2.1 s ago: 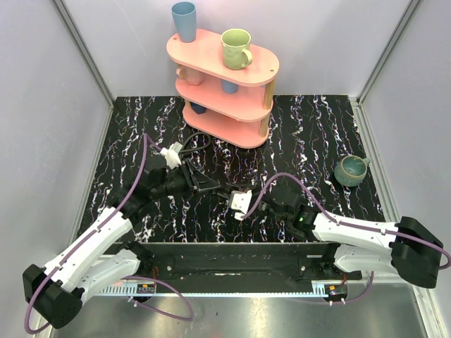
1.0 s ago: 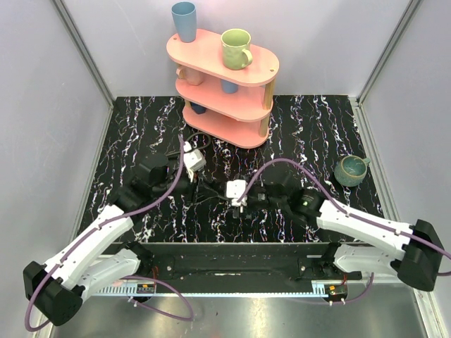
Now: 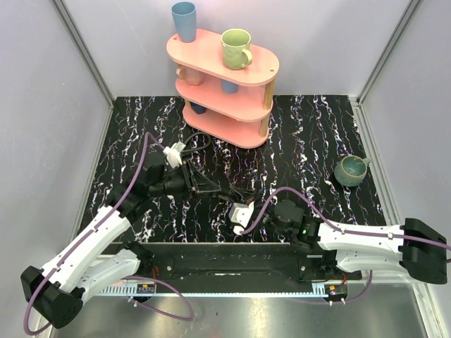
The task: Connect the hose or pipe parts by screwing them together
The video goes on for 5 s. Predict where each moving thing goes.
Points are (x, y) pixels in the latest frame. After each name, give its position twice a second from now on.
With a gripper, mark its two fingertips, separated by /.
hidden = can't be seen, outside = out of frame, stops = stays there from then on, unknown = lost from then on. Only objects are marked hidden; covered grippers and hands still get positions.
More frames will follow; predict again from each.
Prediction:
black hose fitting: (227, 193) (223, 192) (221, 198) (224, 202) (227, 199) (226, 195) (226, 198) (222, 205) (226, 201) (226, 191) (225, 191)
left gripper: (221, 187)/(220, 192) (220, 191)/(218, 198) (220, 197)/(218, 206) (219, 199)/(217, 207) (217, 196)/(217, 201) (220, 192)/(218, 196) (221, 196)/(220, 202) (218, 202)/(217, 211) (220, 198)/(218, 205) (219, 187)/(217, 192) (219, 189)/(218, 194)
right gripper: (232, 188)/(226, 197) (226, 188)/(224, 198) (223, 193)/(224, 203) (227, 198)/(228, 207) (231, 196)/(230, 205) (231, 190)/(225, 200) (229, 194)/(224, 203) (222, 200)/(222, 209) (231, 195)/(229, 207) (237, 182)/(230, 200) (228, 187)/(223, 197)

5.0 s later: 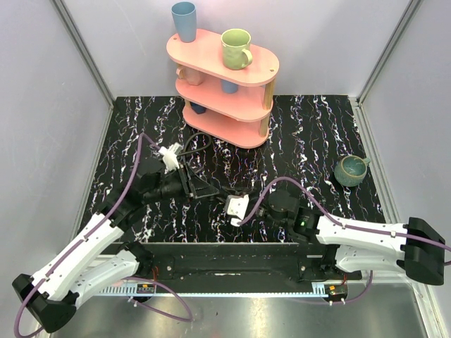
left gripper: (219, 189)/(218, 194) (214, 191)/(212, 198) (215, 188)/(213, 194) (217, 182)/(215, 187) (215, 183)/(213, 187) (214, 185)/(213, 191) (215, 187)/(213, 192) (218, 189)/(216, 194) (218, 193)/(216, 200) (216, 189)/(214, 194) (214, 179)/(212, 184)
right gripper: (228, 187)/(223, 197) (216, 189)/(217, 199) (226, 185)/(224, 201) (243, 179)/(236, 203) (238, 180)/(232, 201) (231, 181)/(225, 198) (224, 184)/(220, 196) (219, 189)/(219, 198) (222, 192)/(224, 203) (227, 192)/(229, 205) (226, 182)/(223, 194)

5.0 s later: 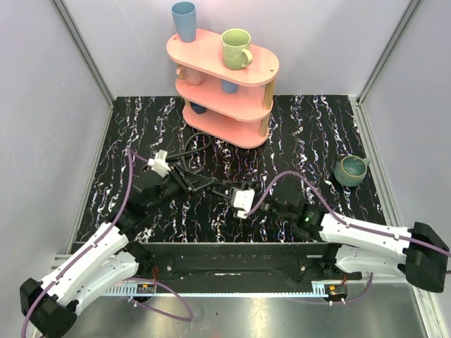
black hose fitting: (222, 184) (219, 184) (219, 185) (221, 188) (222, 196) (225, 190) (223, 189) (220, 189) (219, 191) (220, 193) (221, 196)
left gripper: (214, 180)/(213, 184) (213, 179)/(211, 185) (214, 181)/(212, 187) (216, 184)/(214, 189) (217, 193)/(216, 201) (218, 185)/(216, 190) (215, 185)/(213, 190) (213, 185)/(211, 191) (214, 186)/(212, 193) (216, 190)/(214, 197) (217, 195)/(216, 204)
right gripper: (226, 182)/(223, 194) (226, 180)/(220, 192) (224, 180)/(219, 191) (221, 184)/(218, 194) (223, 191)/(224, 201) (242, 174)/(234, 199) (237, 175)/(229, 195) (230, 180)/(223, 193) (222, 185)/(218, 195) (220, 189)/(219, 200) (221, 194)/(223, 206)

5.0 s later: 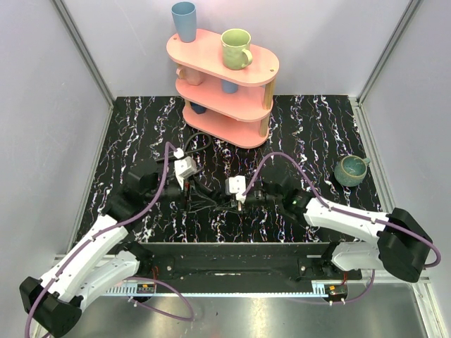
black hose fitting: (221, 196) (223, 191) (223, 184) (222, 183) (224, 183) (224, 192) (224, 193) (222, 182) (222, 183) (222, 186) (221, 195)
left gripper: (217, 195)/(216, 204) (217, 188)/(216, 195) (216, 178)/(215, 183) (217, 178)/(215, 184) (221, 179)/(220, 184) (221, 190)/(219, 196) (219, 191)/(217, 197) (216, 177)/(214, 182) (218, 180)/(216, 185) (218, 183)/(216, 189) (218, 192)/(216, 201)
right gripper: (221, 194)/(223, 206) (229, 184)/(227, 201) (236, 172)/(227, 192) (226, 178)/(221, 190) (222, 181)/(223, 192) (224, 188)/(226, 201) (227, 188)/(227, 205) (227, 177)/(222, 197) (223, 177)/(219, 192) (220, 183)/(219, 194) (224, 191)/(225, 203)

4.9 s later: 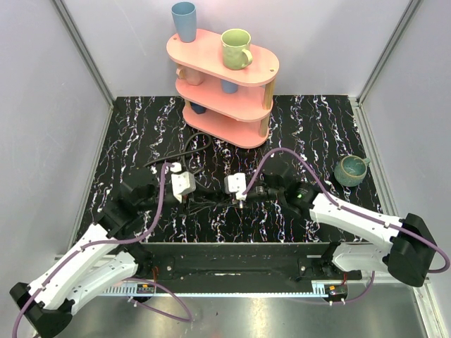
black hose fitting: (221, 196) (222, 187) (221, 185) (222, 185) (221, 184) (221, 191) (223, 196) (223, 190) (205, 190) (191, 205) (189, 207)
left gripper: (218, 194)/(216, 203) (214, 183)/(211, 191) (211, 180)/(209, 185) (216, 179)/(214, 185) (216, 177)/(214, 184) (220, 188)/(218, 196) (223, 194)/(220, 202) (218, 186)/(215, 193) (200, 186)/(190, 198) (190, 200)/(185, 211) (181, 185)/(177, 199)
right gripper: (222, 192)/(224, 203) (235, 182)/(232, 206) (240, 165)/(234, 197) (227, 172)/(222, 193) (225, 175)/(220, 191) (224, 186)/(223, 198) (232, 190)/(232, 205) (253, 179)/(244, 201) (266, 169)/(253, 193) (254, 176)/(260, 195) (266, 180)/(267, 202)

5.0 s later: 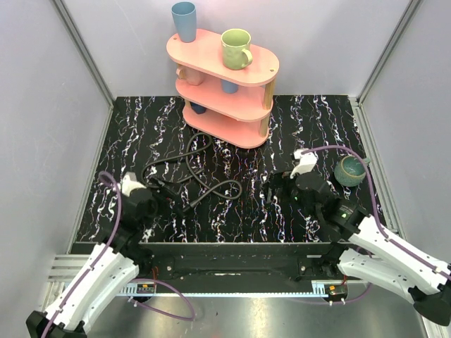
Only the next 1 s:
left gripper: (180, 184)/(176, 198) (209, 175)/(196, 192) (203, 177)/(186, 202)
right gripper: (266, 180)/(268, 202) (280, 182)/(289, 203) (276, 182)/(281, 203)

